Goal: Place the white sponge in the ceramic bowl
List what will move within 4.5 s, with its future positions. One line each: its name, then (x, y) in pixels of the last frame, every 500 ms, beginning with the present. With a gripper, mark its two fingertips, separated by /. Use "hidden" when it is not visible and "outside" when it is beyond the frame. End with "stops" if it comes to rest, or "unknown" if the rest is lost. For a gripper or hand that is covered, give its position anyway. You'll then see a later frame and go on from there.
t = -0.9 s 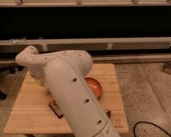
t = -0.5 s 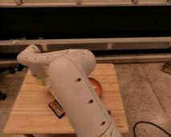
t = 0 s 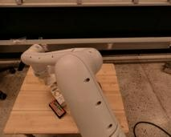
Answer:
white sponge: (52, 80) (55, 79) (61, 78) (69, 78) (73, 79) (77, 80) (83, 82) (86, 84) (85, 86) (86, 89)
robot's right gripper: (45, 83)/(47, 80) (48, 82)/(50, 79) (55, 78)/(55, 77) (62, 78)/(63, 77) (69, 80)/(69, 79) (71, 80)/(72, 79) (75, 83)/(76, 81) (74, 87)/(81, 78) (72, 90)/(83, 75) (73, 90)/(83, 75)

